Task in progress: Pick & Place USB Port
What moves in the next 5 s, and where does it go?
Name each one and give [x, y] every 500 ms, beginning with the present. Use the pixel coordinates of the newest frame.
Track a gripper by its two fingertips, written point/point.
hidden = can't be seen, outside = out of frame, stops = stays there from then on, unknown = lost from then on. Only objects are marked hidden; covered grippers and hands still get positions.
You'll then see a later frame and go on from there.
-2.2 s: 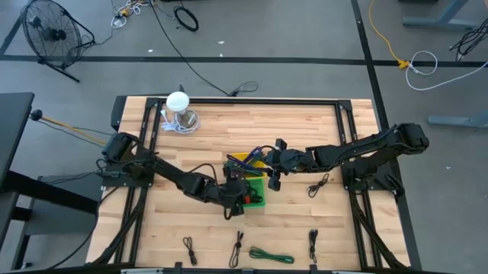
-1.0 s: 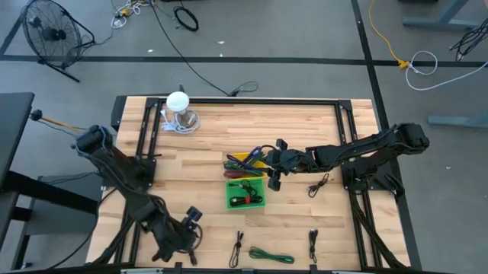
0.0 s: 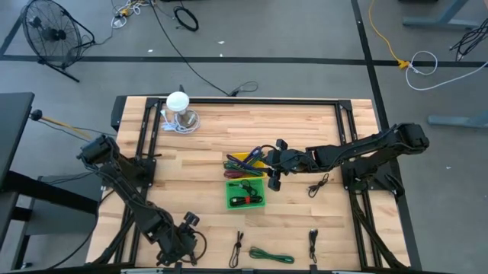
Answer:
black coiled USB cable: [190, 250] hidden hidden hidden [225, 202] [233, 195] [242, 193] stops
robot's left gripper: [192, 241]/[187, 248] [191, 241]/[186, 248] [190, 240]/[188, 244] [194, 239]/[194, 239] [216, 206]/[216, 207] [238, 190]/[238, 190] [236, 195]/[236, 195] [239, 197]/[239, 198] [241, 196]/[241, 200] [241, 220]/[239, 223] [241, 218]/[240, 222]
robot's right gripper: [258, 169]/[259, 161] [258, 169]/[260, 161] [258, 169]/[260, 161] [259, 169]/[260, 161] [259, 169]/[260, 161] [259, 169]/[260, 161] [258, 169]/[260, 161] [258, 169]/[260, 161] [258, 169]/[260, 161] [259, 182]/[259, 175] [281, 201]/[281, 194]

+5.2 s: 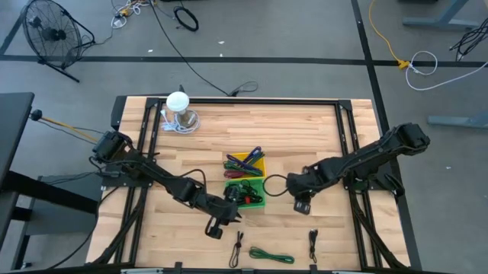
black coiled USB cable: hidden hidden hidden hidden hidden hidden hidden [272, 191] [258, 191] [247, 193] [242, 194]
robot's left gripper: [241, 218]/[240, 221] [242, 216]/[241, 220] [242, 216]/[241, 220] [242, 216]/[241, 220] [242, 215]/[241, 219] [242, 215]/[241, 219] [242, 215]/[241, 219] [243, 211]/[242, 214] [239, 189]/[239, 193] [229, 169]/[229, 173] [227, 169]/[227, 173]
robot's right gripper: [295, 200]/[297, 193] [312, 190]/[314, 183] [319, 188]/[321, 182] [318, 190]/[320, 183] [304, 190]/[306, 183] [299, 194]/[300, 187] [298, 192]/[298, 191] [279, 190]/[279, 190] [261, 191]/[261, 190] [245, 192]/[246, 191] [242, 194]/[242, 194]

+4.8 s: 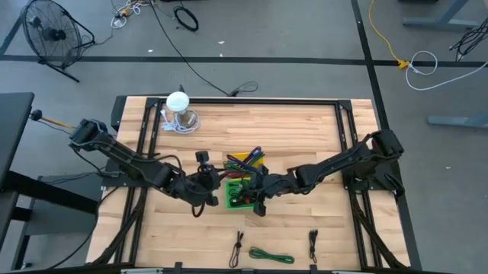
robot's left gripper: [227, 169]/[228, 173] [226, 169]/[227, 172] [226, 169]/[227, 172] [226, 201]/[226, 205] [228, 235]/[226, 238] [231, 241]/[227, 246] [238, 246]/[232, 254] [238, 251]/[231, 259] [238, 255]/[231, 262] stops
robot's right gripper: [242, 193]/[242, 192] [242, 195]/[242, 194] [241, 195]/[242, 191] [241, 191]/[242, 186] [242, 181]/[243, 178] [243, 179]/[244, 176] stops

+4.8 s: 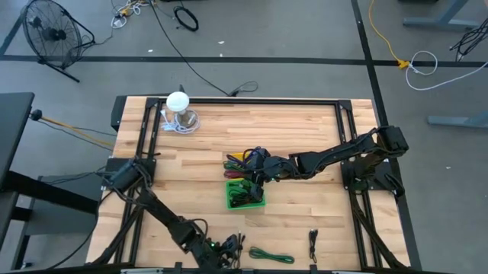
black coiled USB cable: [238, 250] [237, 252] [233, 242] [232, 231] [229, 208] [236, 198] [239, 196] [242, 194] stops
robot's left gripper: [237, 261]/[229, 265] [240, 260]/[232, 265] [235, 259]/[235, 259] [236, 241]/[236, 241] [234, 215]/[234, 215] [239, 200]/[239, 200] [244, 198]/[244, 198] [245, 195]/[245, 195] [239, 193]/[239, 194] [219, 197]/[219, 198] [220, 204]/[220, 205]
robot's right gripper: [241, 176]/[242, 173] [240, 176]/[241, 173] [241, 176]/[242, 173] [241, 176]/[242, 173] [240, 180]/[241, 176] [234, 194]/[233, 189] [234, 202]/[232, 189] [233, 195]/[233, 192] [234, 195]/[234, 195] [239, 186]/[239, 186] [250, 192]/[250, 192]

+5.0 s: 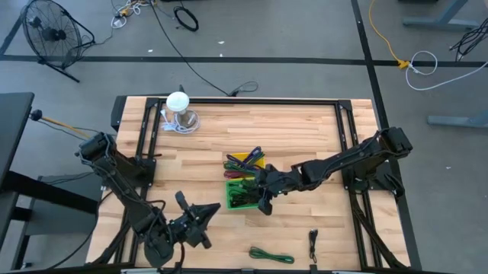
robot's right gripper: [250, 192]/[250, 192] [245, 193]/[245, 193] [248, 189]/[248, 189] [252, 190]/[252, 190] [250, 194]/[251, 191] [249, 196]/[250, 189] [260, 189]/[261, 183] [278, 213]/[279, 206] [304, 229]/[308, 222] [316, 244]/[322, 239] [313, 255]/[318, 251]

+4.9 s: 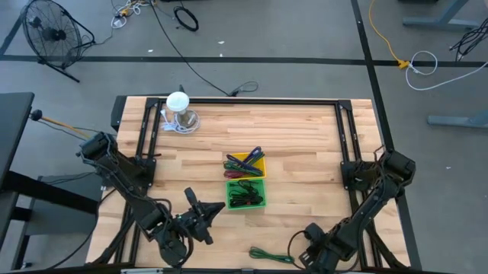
black coiled USB cable: hidden hidden hidden hidden [276, 209] [257, 193] [246, 192] [245, 194] [246, 195] [249, 195] [250, 195]
robot's right gripper: [311, 255]/[316, 251] [309, 256]/[314, 252] [309, 249]/[314, 245] [309, 241]/[309, 241] [286, 219]/[286, 219] [260, 198]/[260, 198] [255, 193]/[255, 193] [253, 199]/[253, 199] [252, 199]/[253, 196] [252, 198]/[253, 194] [256, 200]/[257, 196]

